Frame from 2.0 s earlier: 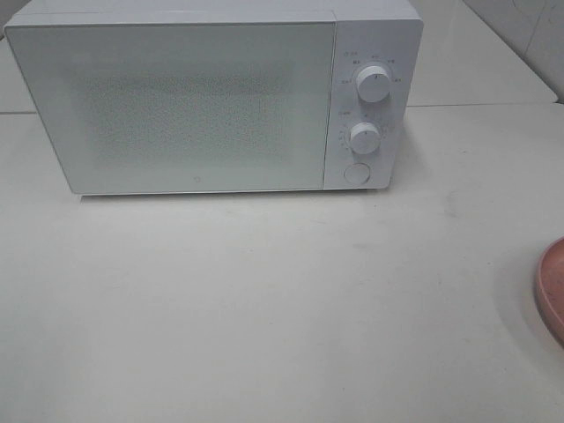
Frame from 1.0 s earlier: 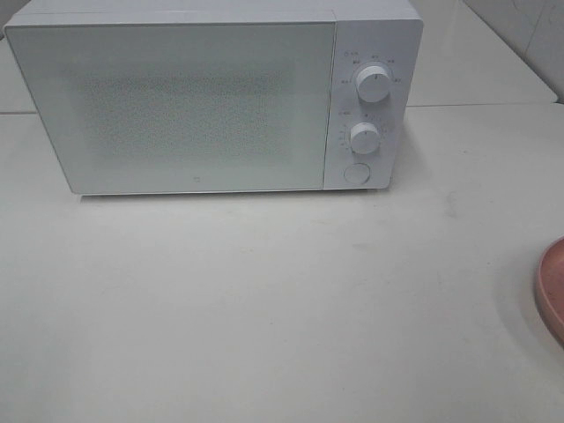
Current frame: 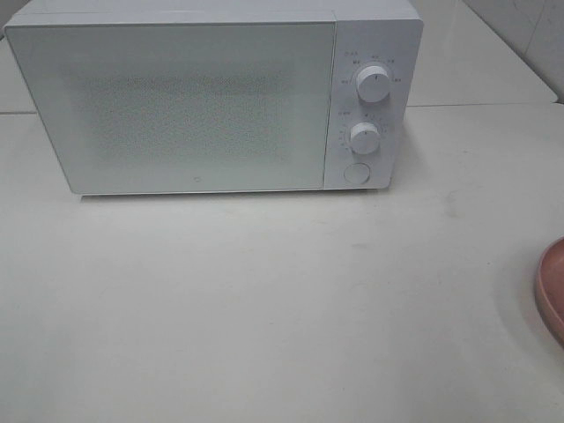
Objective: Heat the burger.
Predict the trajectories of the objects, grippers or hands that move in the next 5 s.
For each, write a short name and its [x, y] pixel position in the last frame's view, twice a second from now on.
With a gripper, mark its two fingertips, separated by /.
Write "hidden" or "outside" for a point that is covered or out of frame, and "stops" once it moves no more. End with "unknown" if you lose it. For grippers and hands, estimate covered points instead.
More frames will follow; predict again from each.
black robot gripper: outside outside [551, 102]/[558, 102] [518, 137]/[525, 137] [474, 170]/[481, 170] [431, 198]/[437, 198] [414, 209]/[420, 210] [415, 209]/[419, 212] [416, 208]/[418, 213] [419, 209]/[420, 214] [405, 202]/[406, 207]

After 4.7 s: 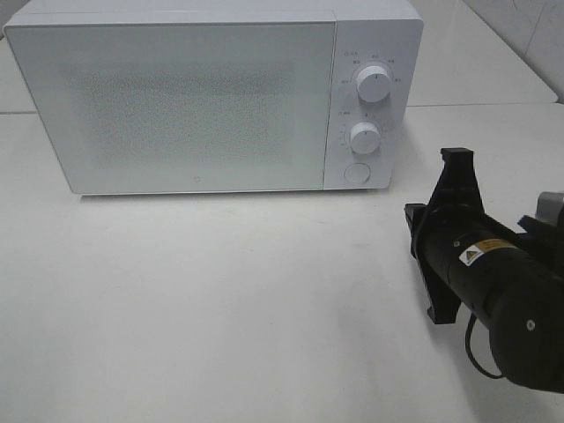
white microwave door: [185, 109] [185, 109] [185, 109] [185, 109] [185, 109] [175, 126] [143, 164] [110, 189] [102, 192] stops
black robot gripper: [420, 210]/[421, 215] [395, 196]/[396, 201] [370, 183]/[371, 187] [360, 176]/[360, 180] [358, 173]/[358, 178] [357, 171]/[357, 175] [356, 170]/[356, 174] [358, 170]/[358, 175] [361, 176]/[361, 180] [365, 187]/[366, 193] [369, 190]/[380, 220]

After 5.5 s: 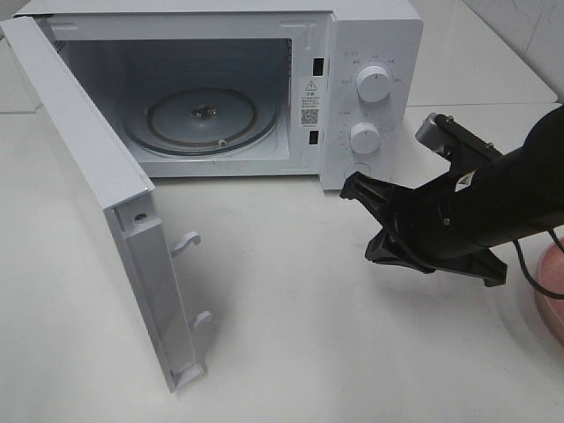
black robot gripper: [379, 211]/[409, 251] [436, 246]/[477, 250] [490, 275]/[541, 249] [524, 284]/[562, 255] [526, 308]/[561, 273] [518, 329]/[558, 295] [536, 328]/[560, 300] [552, 331]/[562, 308] [561, 322]/[562, 304] [562, 289]/[562, 275] [562, 282]/[562, 269]

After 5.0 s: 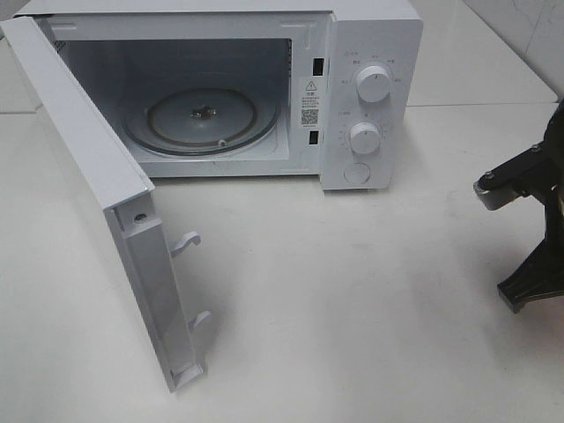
pink plate: hidden [562, 234] [545, 234] [511, 232] [476, 225] [443, 217] [400, 214] [349, 215] [325, 221] [309, 218] [299, 209]
burger: hidden hidden hidden [501, 183] [481, 177] [445, 170] [395, 168] [336, 168] [309, 175] [293, 172] [284, 163]
black robot gripper: [562, 282]/[562, 269] [555, 283]/[558, 270] [532, 288]/[536, 275] [504, 290]/[507, 277] [481, 281]/[484, 268] [461, 270]/[464, 257] [432, 265]/[435, 252] [397, 263]/[400, 250] [380, 266]/[382, 253] [370, 255]/[373, 242] [366, 236]/[369, 223]

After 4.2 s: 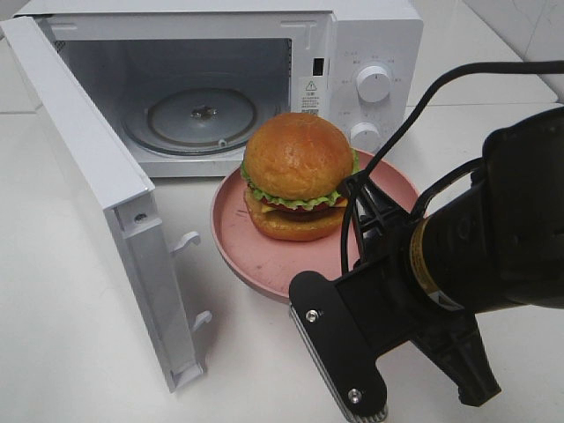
pink plate: [316, 224] [305, 214] [295, 205] [275, 194] [249, 182] [224, 170] [207, 155] [196, 139] [191, 126] [191, 115] [196, 115]
burger: [298, 177] [289, 168] [281, 160] [263, 150] [239, 140] [214, 131] [198, 118] [188, 104] [183, 93] [183, 84] [188, 85]
black robot gripper: [373, 267]/[375, 254] [369, 248]/[371, 235] [365, 228]/[367, 216] [344, 210]/[346, 199] [311, 194]/[313, 183] [278, 178]/[280, 167] [256, 161]/[257, 151] [240, 144]/[242, 135] [230, 132]/[232, 124] [224, 124]/[226, 115] [225, 123]/[227, 115]

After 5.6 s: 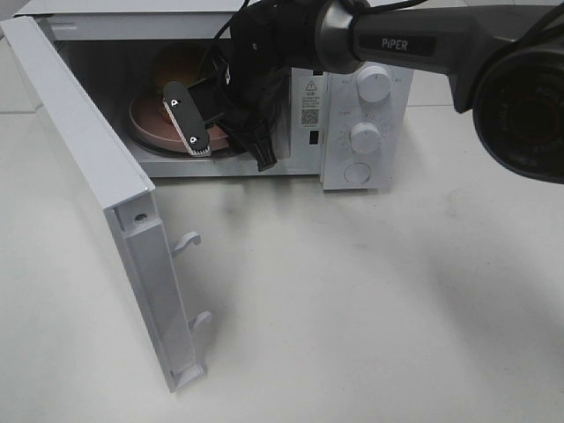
black robot gripper: [231, 130]/[229, 104] [241, 152]/[234, 93] [269, 167]/[259, 81] [300, 181]/[298, 81] [346, 199]/[354, 90] outside outside outside outside outside outside

